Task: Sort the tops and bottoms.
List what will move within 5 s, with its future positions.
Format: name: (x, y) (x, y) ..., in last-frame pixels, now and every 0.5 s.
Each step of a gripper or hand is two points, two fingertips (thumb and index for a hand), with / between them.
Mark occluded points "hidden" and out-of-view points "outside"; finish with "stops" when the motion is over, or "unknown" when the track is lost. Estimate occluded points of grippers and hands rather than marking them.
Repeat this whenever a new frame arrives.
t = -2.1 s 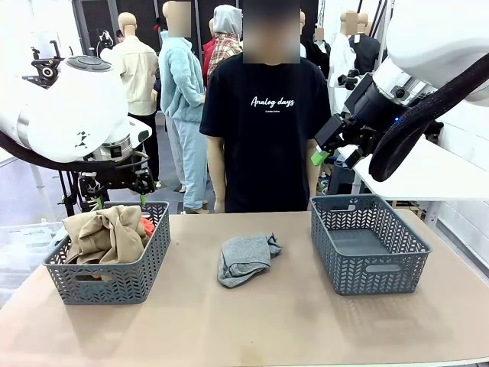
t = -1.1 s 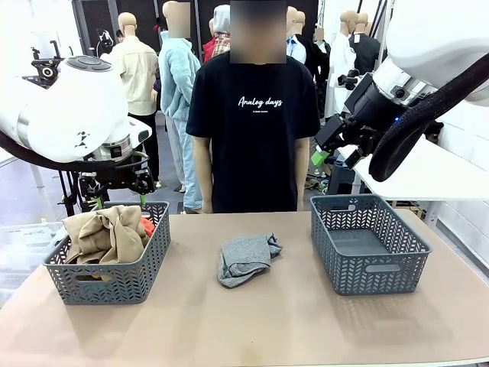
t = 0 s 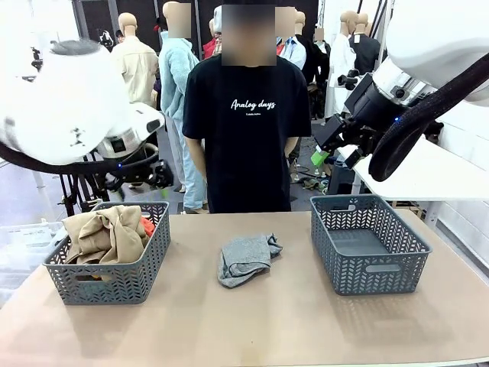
robot's left gripper: (162, 196)/(124, 198) (171, 204)/(138, 196) (156, 214)/(130, 195) stops
robot's right gripper: (347, 167)/(315, 163) (347, 167)/(315, 163) (347, 167)/(315, 163) (347, 167)/(315, 163) (309, 190)/(281, 191) (280, 230)/(257, 234) (279, 232)/(256, 238) (276, 236)/(253, 245) (272, 237)/(252, 248) (273, 241)/(252, 251) (266, 248)/(255, 252)

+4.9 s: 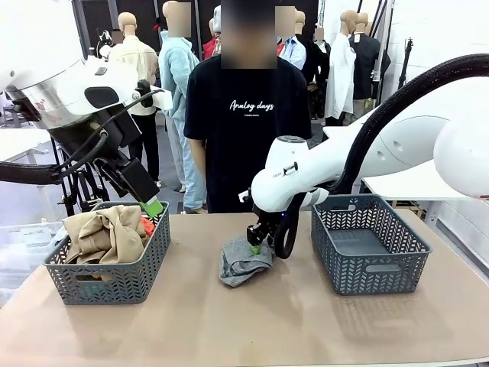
grey folded garment: (247, 261) (246, 260) (235, 263) (227, 218) (230, 199) (231, 187) stops
hand on the left: outside outside outside outside outside outside outside outside outside (176, 219)/(164, 222) (141, 182)/(130, 183)
robot's right gripper: (268, 247)/(255, 253) (260, 251)/(258, 252) (250, 253)/(248, 253) (236, 192)/(234, 192) (236, 157)/(234, 157) stops

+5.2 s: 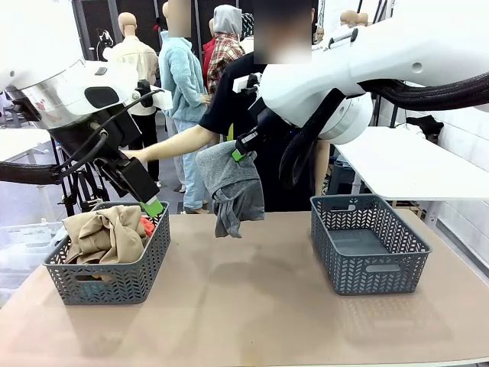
grey folded garment: (231, 187) (231, 187) (231, 187) (231, 187) (203, 184) (174, 181) (145, 179) (142, 180) (126, 196) (112, 216) (109, 229)
hand on the left: (117, 158)/(107, 156) (117, 154)/(111, 155) (118, 150)/(114, 155) (118, 146)/(118, 154) (117, 148)/(115, 155) (116, 149)/(112, 155) (115, 151)/(109, 155) (148, 166)/(142, 173) (211, 209)/(206, 219) outside outside
robot's left gripper: (156, 212)/(129, 193) (156, 212)/(129, 193) (156, 212)/(129, 193) (155, 210)/(128, 191) (115, 185)/(95, 165) (111, 182)/(91, 162) stops
robot's right gripper: (238, 157)/(235, 158) (238, 157)/(235, 158) (238, 157)/(235, 158) (238, 157)/(235, 158) (234, 157)/(232, 158) (177, 133)/(175, 135) (154, 145)/(152, 146) (146, 146)/(144, 147) (124, 165)/(123, 166) (103, 199)/(103, 200) (112, 230)/(112, 231)

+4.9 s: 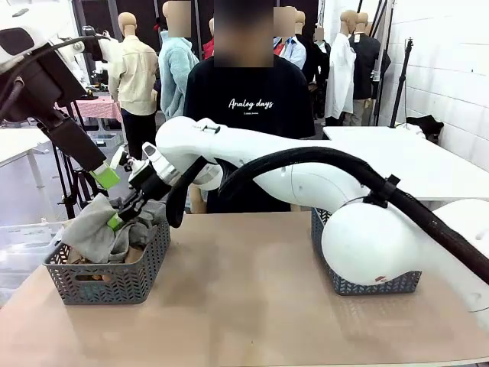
robot's right gripper: (110, 224)/(110, 225) (115, 243)/(114, 244) (113, 228)/(112, 230) (111, 199)/(105, 208) (123, 180)/(113, 191) stops

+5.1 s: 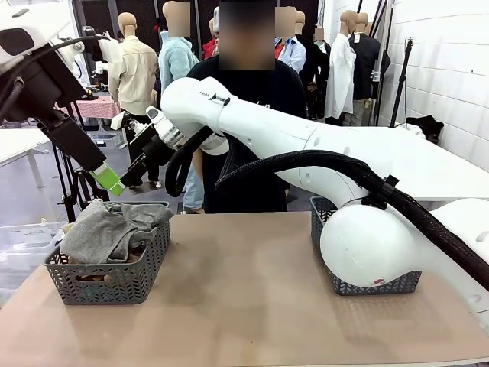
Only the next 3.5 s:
robot's right gripper: (123, 182)/(113, 192) (123, 182)/(113, 192) (142, 154)/(127, 164) (203, 141)/(182, 147) (255, 190)/(229, 206) (261, 198)/(234, 215) stops

